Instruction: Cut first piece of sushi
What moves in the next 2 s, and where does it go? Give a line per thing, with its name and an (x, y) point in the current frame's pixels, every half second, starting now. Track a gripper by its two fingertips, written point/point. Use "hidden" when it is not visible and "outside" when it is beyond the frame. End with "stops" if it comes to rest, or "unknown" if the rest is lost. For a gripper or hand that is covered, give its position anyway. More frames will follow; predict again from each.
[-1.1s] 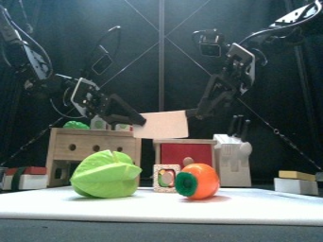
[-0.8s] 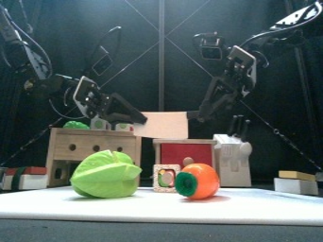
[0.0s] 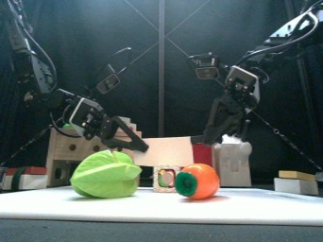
wooden toy cleaver: (171, 151) (172, 150) (170, 151) (170, 168) (171, 172)
left gripper: (147, 149)/(144, 147) (147, 149)/(144, 147) (146, 149)/(143, 147) (146, 168)/(142, 165) (148, 171)/(144, 168)
right gripper: (206, 143)/(203, 140) (207, 142)/(204, 139) (207, 144)/(204, 141) (207, 161)/(205, 158) (210, 168)/(206, 164)

